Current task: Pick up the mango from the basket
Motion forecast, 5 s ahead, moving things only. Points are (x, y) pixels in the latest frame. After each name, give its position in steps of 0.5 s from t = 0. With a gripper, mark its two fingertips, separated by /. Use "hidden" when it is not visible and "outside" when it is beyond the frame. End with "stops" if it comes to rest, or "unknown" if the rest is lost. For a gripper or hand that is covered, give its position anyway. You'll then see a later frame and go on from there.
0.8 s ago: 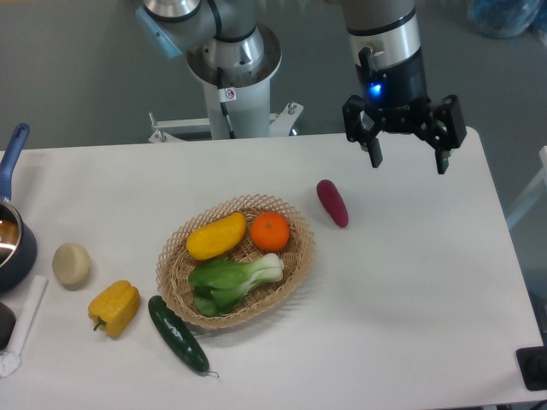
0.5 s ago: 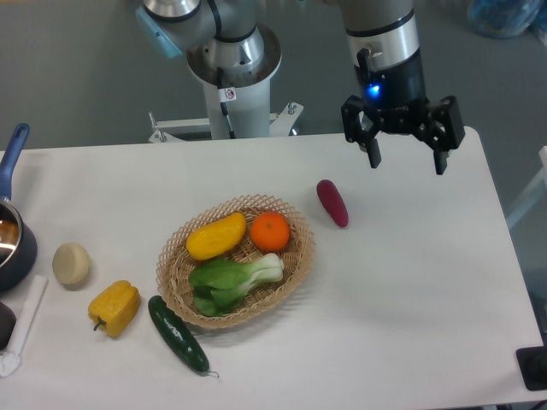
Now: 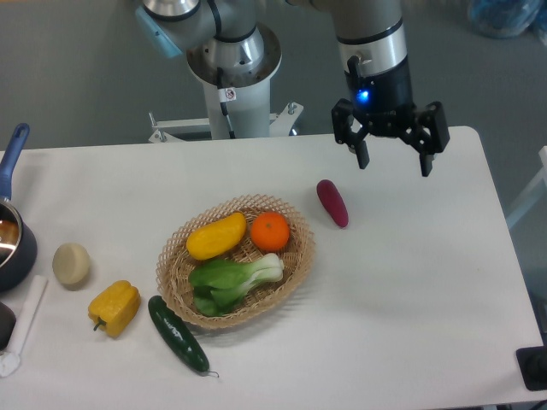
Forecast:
gripper: (428, 169)/(369, 163) (421, 173)/(359, 174) (383, 207)/(322, 205) (327, 228)/(273, 220) (279, 246)/(236, 226) (258, 251)/(225, 222) (247, 260)/(218, 229) (244, 254)/(217, 221) (243, 253)/(217, 221) (242, 252)/(215, 220) (241, 249)/(214, 217)

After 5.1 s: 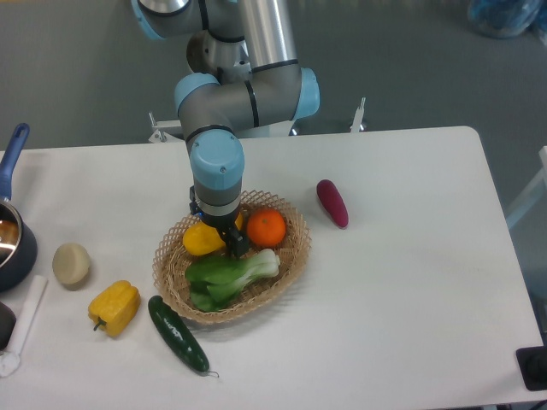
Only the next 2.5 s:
yellow mango: (212, 233) (213, 234) (214, 239) (215, 245) (245, 259) (291, 259)
gripper: (241, 250)/(215, 218) (239, 249)/(219, 224) (236, 247)/(224, 232) (230, 249)/(215, 235) (267, 267)/(242, 255) (327, 262)/(297, 253)

